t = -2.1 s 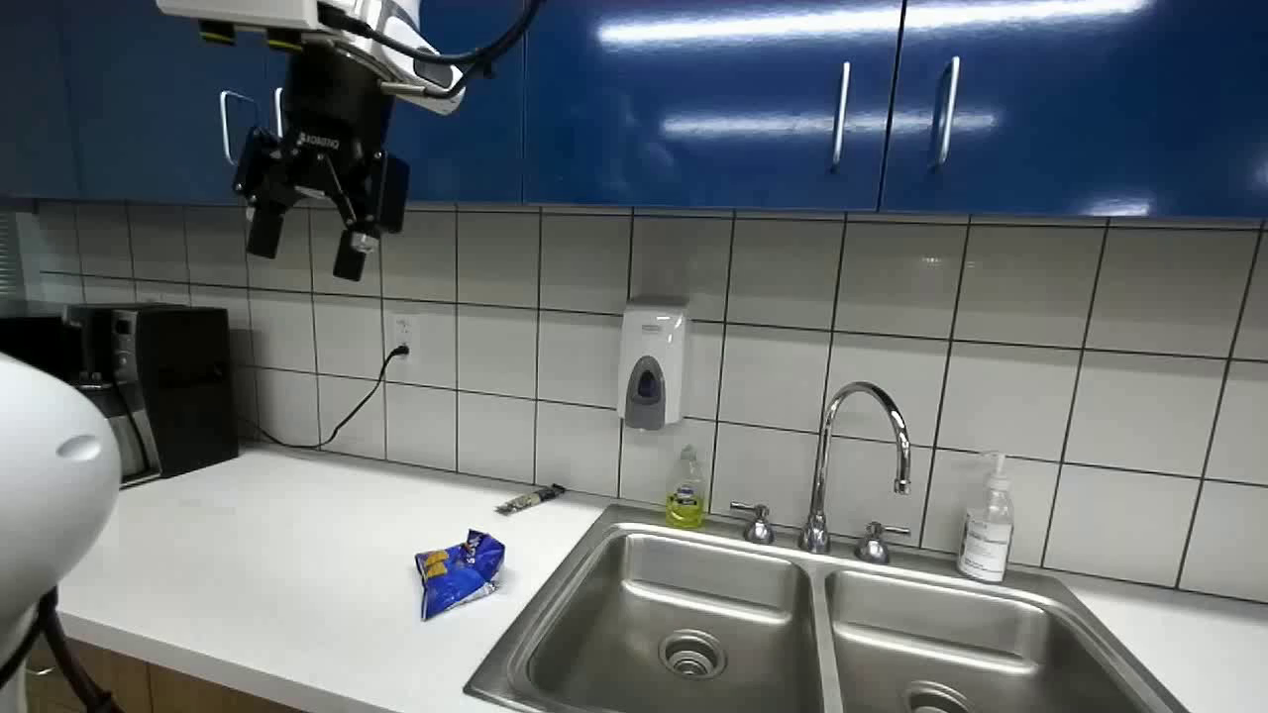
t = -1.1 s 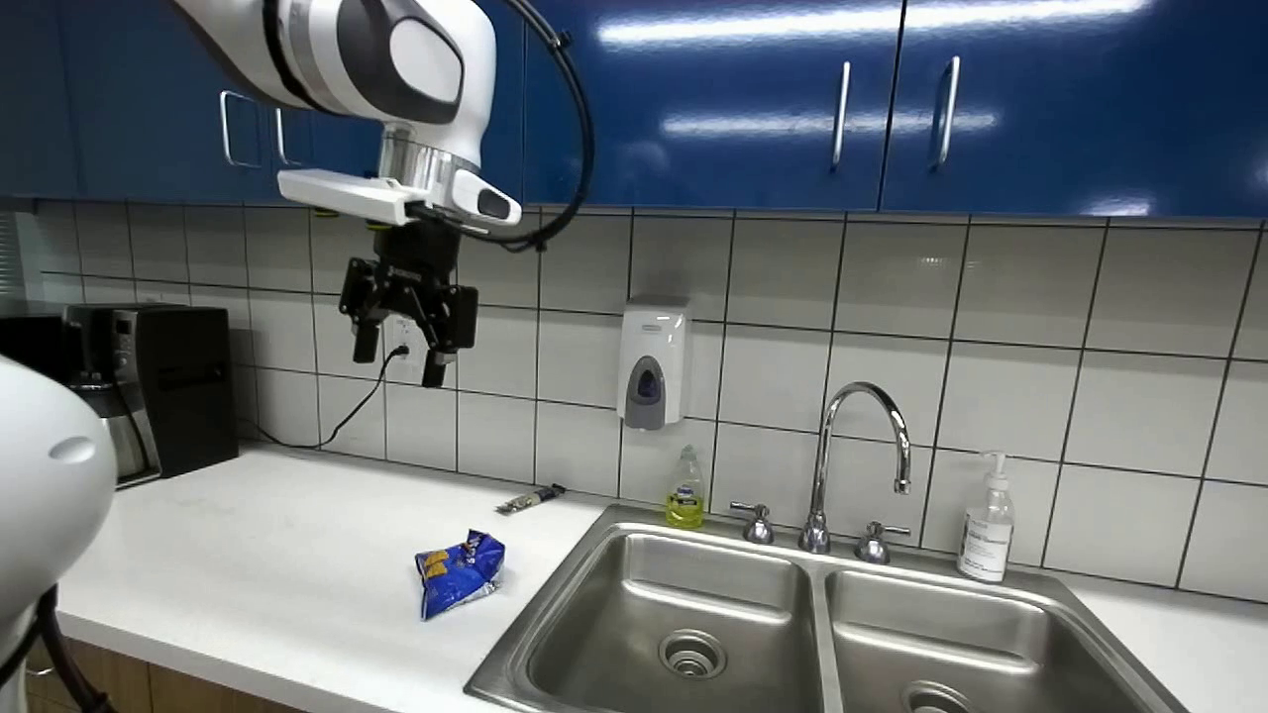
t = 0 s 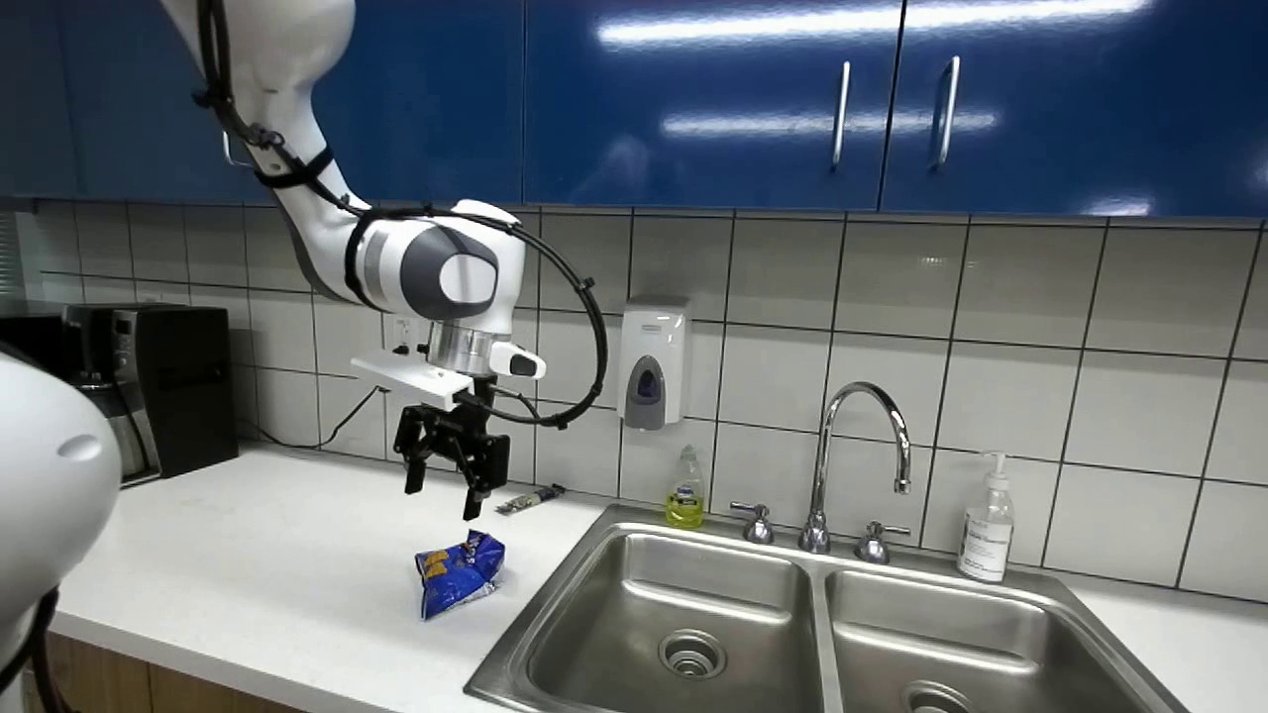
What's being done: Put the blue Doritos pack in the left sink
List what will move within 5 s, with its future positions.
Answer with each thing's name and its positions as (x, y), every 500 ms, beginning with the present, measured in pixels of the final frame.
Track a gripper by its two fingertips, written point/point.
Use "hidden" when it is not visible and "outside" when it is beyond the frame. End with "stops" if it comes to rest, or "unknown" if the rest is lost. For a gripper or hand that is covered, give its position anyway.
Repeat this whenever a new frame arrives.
gripper: (472, 517)/(415, 494) (462, 542)/(410, 518) (479, 534)/(433, 511) (486, 539)/(446, 515) (486, 548)/(450, 523) (486, 553)/(453, 527) (487, 556)/(455, 531) (490, 558)/(458, 532) (486, 561)/(464, 543) (476, 558)/(473, 555) (476, 556)/(476, 555)

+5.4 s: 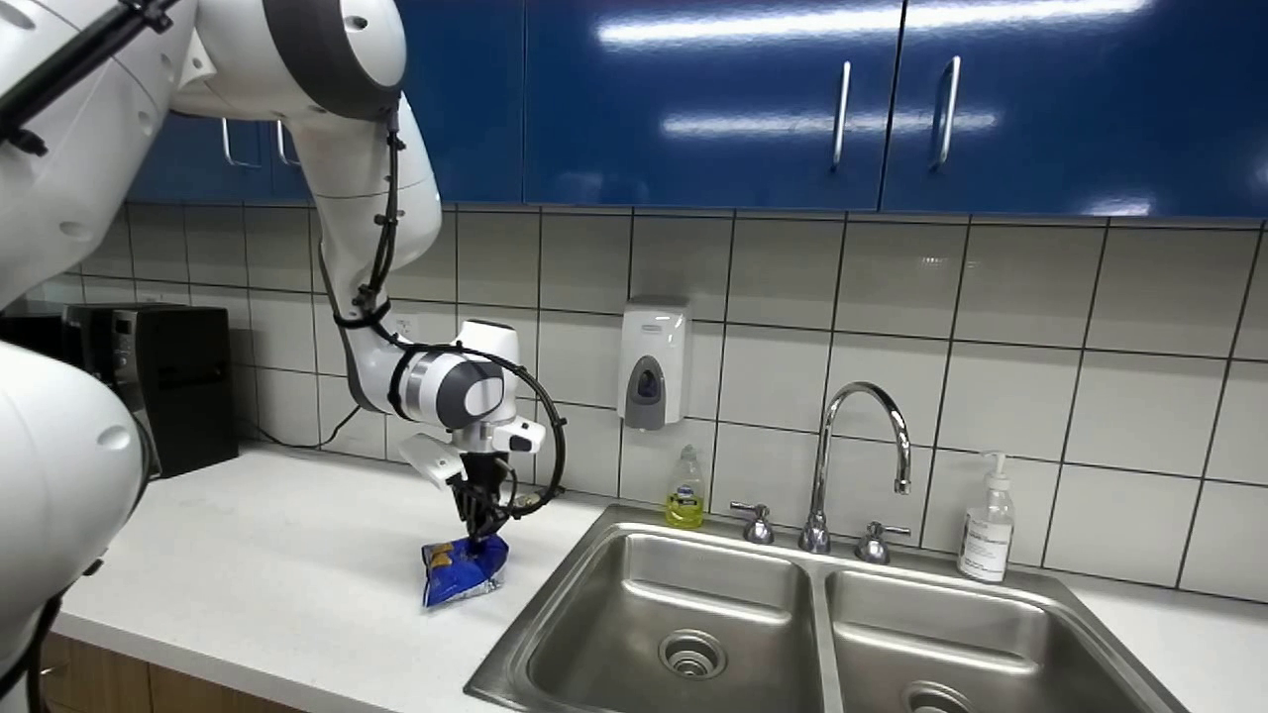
blue Doritos pack: (462, 568) (464, 541) (471, 522) (509, 518) (571, 523) (624, 529) (653, 559) (656, 607) (649, 641) (648, 650) (649, 653)
gripper: (477, 552)/(477, 552) (480, 524)/(480, 524) (480, 504)/(480, 504) (521, 501)/(521, 501) (589, 507)/(589, 507) (645, 509)/(645, 509) (669, 542)/(669, 542) (670, 591)/(670, 590) (663, 629)/(663, 628) stops

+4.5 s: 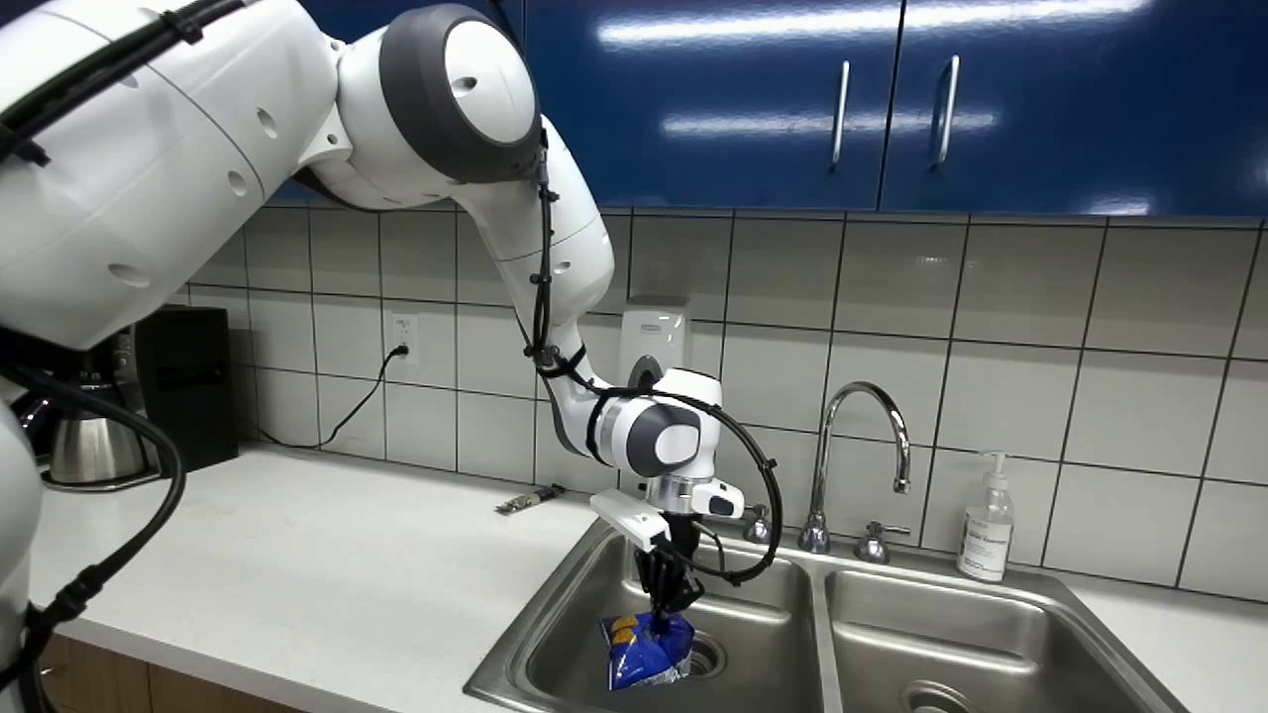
blue Doritos pack: (648, 650) (648, 651) (656, 679) (659, 687) (663, 696) stops
gripper: (661, 634)/(660, 633) (661, 635)/(660, 634) (668, 663)/(668, 662) (675, 696)/(675, 695) (691, 703)/(668, 682) (701, 678)/(661, 644) (679, 641)/(632, 615) (649, 616)/(594, 597) (612, 619)/(551, 605) (585, 621)/(520, 613) (571, 619)/(502, 614)

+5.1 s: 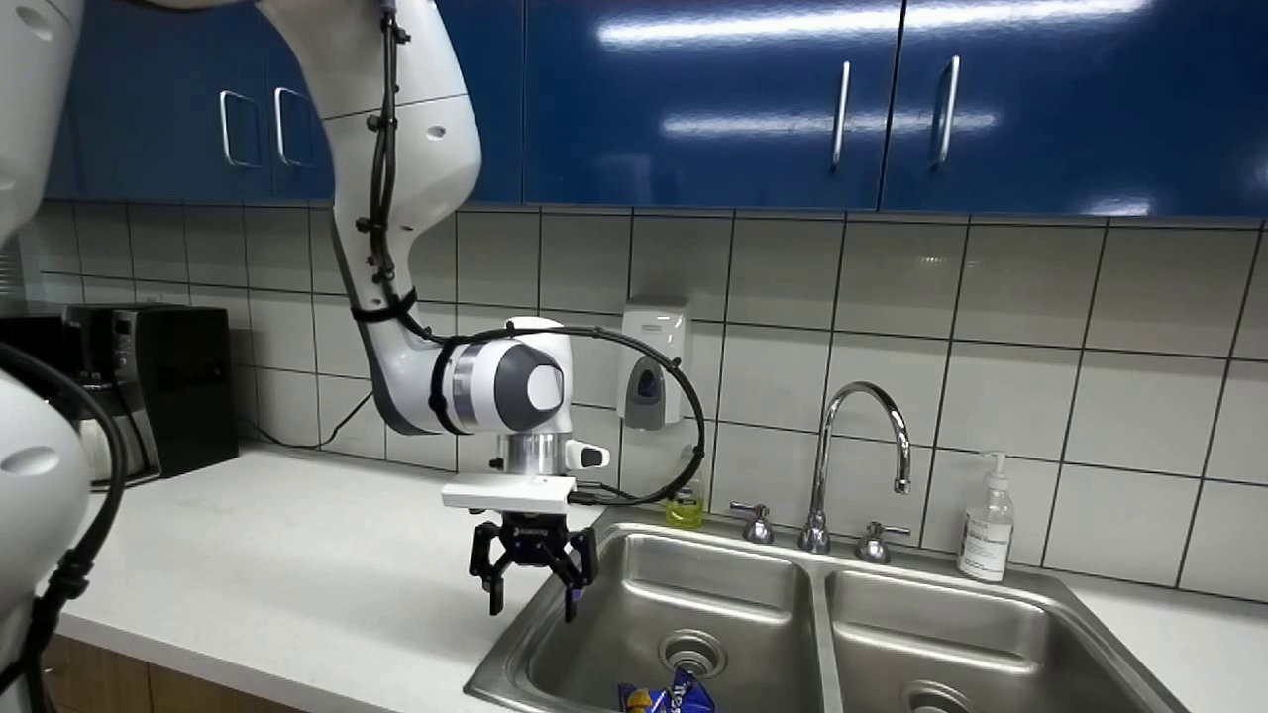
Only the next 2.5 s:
gripper: (569, 619)/(500, 615) (568, 618)/(497, 614) (566, 620)/(496, 616) (536, 631)/(464, 626) (509, 630)/(436, 624) (501, 626)/(426, 622)

